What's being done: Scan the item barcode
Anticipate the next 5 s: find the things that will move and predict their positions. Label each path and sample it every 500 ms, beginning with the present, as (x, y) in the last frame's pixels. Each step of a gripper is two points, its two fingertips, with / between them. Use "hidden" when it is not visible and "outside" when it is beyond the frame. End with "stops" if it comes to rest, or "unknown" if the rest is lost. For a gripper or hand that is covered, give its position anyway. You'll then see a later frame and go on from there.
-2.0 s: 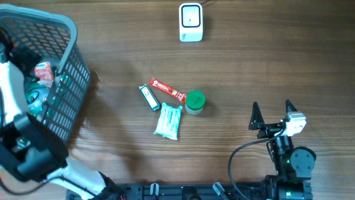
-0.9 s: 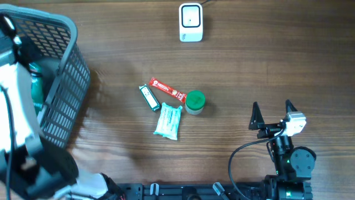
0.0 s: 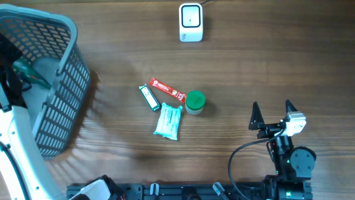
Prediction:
small red tissue pack: hidden hidden (172, 49) hidden hidden (139, 117) stops
green 3M gloves packet: (26, 73) (41, 78) (36, 104) (36, 104) (36, 104) (36, 104) (36, 104) (36, 104) (36, 103) (36, 102) (30, 44)
robot's left gripper: outside outside (169, 64)/(170, 64) (168, 92)/(175, 89) (120, 52)/(142, 38) (161, 73)/(161, 73) (94, 18)/(131, 8) (5, 91)/outside (51, 103)/(33, 85) (50, 99)/(50, 99) outside

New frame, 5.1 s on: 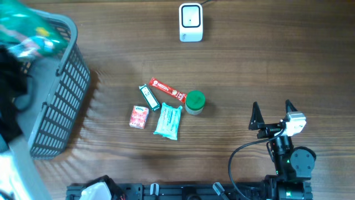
green 3M gloves packet: (29, 30) (135, 89) (141, 106) stops
robot's left gripper: (8, 57)/(8, 57) (140, 93)/(140, 93) (133, 111)/(152, 104) (40, 13)/outside outside/(14, 21) outside outside outside (21, 147)/(53, 137) (78, 123)/(109, 118) (83, 130)/(113, 125)
robot's right gripper: (256, 103)/(286, 101) (256, 103)/(285, 101) (256, 103)/(285, 101) (256, 103)/(285, 101) (256, 103)/(285, 101) (255, 103)/(284, 101) (233, 117)/(243, 113) (248, 107)/(265, 120) (227, 93)/(248, 108) (192, 86)/(217, 98) (182, 98)/(205, 108)

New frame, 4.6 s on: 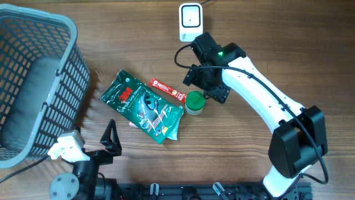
small jar with green lid: (195, 102) (201, 103) (208, 103) (213, 104) (212, 104) (211, 102) (222, 98) (221, 98) (221, 98) (221, 100) (221, 104)
robot's left gripper: (81, 127)/(111, 122) (83, 131)/(113, 126) (87, 142)/(116, 136) stops
robot's right gripper: (190, 85)/(214, 97) (184, 100)/(205, 109) (199, 108)/(220, 105) (205, 89)/(233, 97) (216, 85)/(221, 109) (213, 93)/(221, 106) (211, 102)/(236, 93) (224, 81)/(248, 98) (224, 81)/(229, 106) (216, 92)/(230, 102) (213, 106)/(228, 98)

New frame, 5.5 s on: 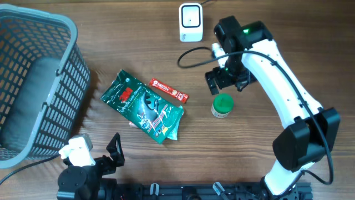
small jar with green lid: (222, 106) (222, 106) (221, 107) (220, 109) (218, 112) (212, 119) (205, 92) (203, 13) (199, 7) hidden hidden
robot's right gripper: (215, 93)/(243, 86) (209, 93)/(235, 101) (209, 98)/(234, 106) (209, 104)/(229, 112) (207, 114)/(225, 117) (202, 125)/(217, 125) (194, 97)/(209, 96) (195, 16)/(212, 14) (186, 12)/(203, 8) (246, 10)/(264, 12) outside

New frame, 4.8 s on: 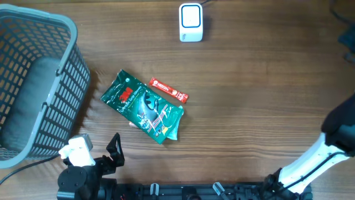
small red tissue pack: (139, 117) (139, 117) (139, 117) (139, 117) (139, 117) (131, 123) stops
green 3M gloves packet: (142, 107) (142, 107) (142, 107) (142, 107) (142, 107) (134, 110) (152, 100) (167, 91) (185, 86) (207, 82) (224, 71)
red Nescafe stick sachet: (168, 90) (168, 90) (168, 90) (168, 90) (168, 90) (168, 90) (175, 87) hidden hidden (178, 86) (178, 86)
light teal wipes pack: (169, 121) (169, 121) (169, 121) (169, 121) (169, 121) (170, 123) (170, 124) (172, 126) (174, 129) stops
robot's right gripper: (347, 36)/outside outside (330, 14)/(344, 40) (162, 85)/(179, 80) (141, 107)/(155, 98) (148, 111)/(149, 111) (180, 100)/(180, 100) (165, 91)/(166, 91) (192, 80)/(192, 80) (206, 85)/(206, 85) (226, 86)/(226, 87)

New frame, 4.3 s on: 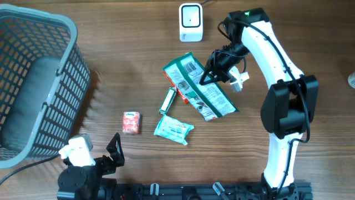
green 3M gloves packet: (200, 87) (217, 75) (234, 64) (239, 46) (197, 2) (182, 10) (211, 12) (316, 34) (336, 57) stops
robot's right gripper: (201, 84)/(201, 84) (221, 87)/(221, 87) (245, 73)/(245, 74) (263, 12)/(263, 12) outside (194, 3)/(194, 3) outside (335, 45)/(336, 45) (351, 17)/outside (197, 56)/(216, 67) (156, 102)/(157, 102)

